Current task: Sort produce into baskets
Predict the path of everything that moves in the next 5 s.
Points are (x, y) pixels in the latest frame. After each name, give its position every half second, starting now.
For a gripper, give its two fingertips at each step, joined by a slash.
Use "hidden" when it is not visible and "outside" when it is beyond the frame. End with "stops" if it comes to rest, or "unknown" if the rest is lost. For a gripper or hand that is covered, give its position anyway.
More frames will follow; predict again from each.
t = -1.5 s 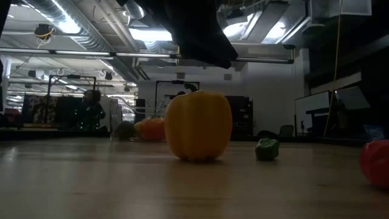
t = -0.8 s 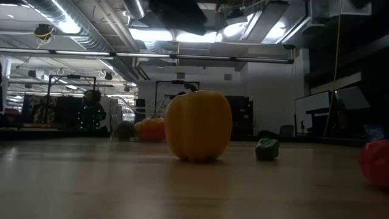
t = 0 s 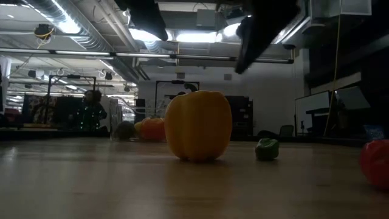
yellow bell pepper: (198, 126) (198, 126) (198, 126) (198, 126) (198, 126) (198, 126) (201, 126) (203, 127) (224, 82) (284, 28) (388, 0)
robot's left gripper: (167, 39)/(163, 29) (167, 39)/(164, 29) (167, 39)/(164, 29) (166, 40)/(164, 29) (156, 41)/(153, 31) (107, 17)/(99, 5) (94, 36)/(86, 25) (98, 39)/(89, 29) (94, 39)/(86, 31) (92, 47)/(86, 40) (93, 60)/(86, 54)
robot's right gripper: (247, 62)/(241, 70) (228, 59)/(227, 69) (228, 56)/(226, 73) (194, 23)/(203, 57) (182, 45)/(193, 79) (191, 73)/(197, 93) (193, 100)/(197, 111) (196, 109)/(198, 117) (210, 76)/(208, 94) outside/(252, 32) outside

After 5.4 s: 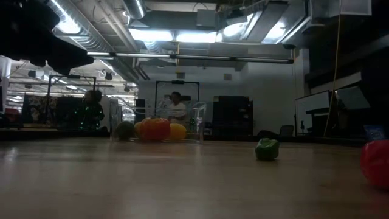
small red fruit: (382, 164) (382, 164) (382, 164) (382, 164) (382, 164) (382, 164) (373, 159) (352, 147) (331, 136) (258, 101) (157, 60)
robot's right gripper: outside outside outside outside outside/(381, 39) outside/(325, 75) outside/(331, 127) outside/(351, 164) outside/(360, 171) (245, 94)/(241, 103) (145, 53)/(151, 54)

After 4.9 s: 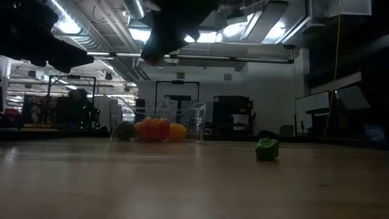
small red fruit: (154, 57) (168, 74) (174, 83) hidden (190, 134) stops
small green pepper: (267, 149) (267, 149) (267, 149) (267, 149) (267, 149) (267, 149) (267, 149) (267, 149) (266, 149) (278, 135) (310, 101)
robot's right gripper: (147, 52)/(154, 54) (161, 71)/(167, 72) (172, 78)/(178, 78) (169, 87)/(177, 88) (165, 63)/(176, 66) (198, 54)/(200, 60) (246, 78)/(232, 88) (278, 133)/(256, 131) (279, 152)/(261, 147) (267, 148)/(260, 147) (284, 110)/(275, 112)

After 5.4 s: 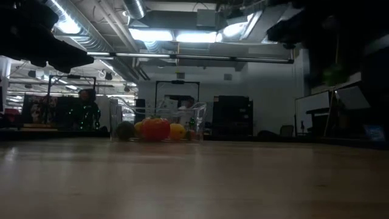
robot's right gripper: (343, 73)/(325, 77) outside outside outside outside outside (354, 31)/(324, 42) (246, 51)/(241, 51) (271, 71)/(270, 71) (278, 93)/(278, 93) (294, 90)/(294, 90)

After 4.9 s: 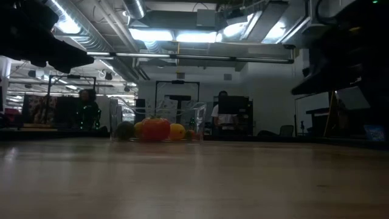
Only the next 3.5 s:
robot's right gripper: (291, 91)/(291, 91) (304, 95)/(304, 95) (306, 70)/(305, 70) (307, 54)/(306, 54) (306, 58)/(305, 58) stops

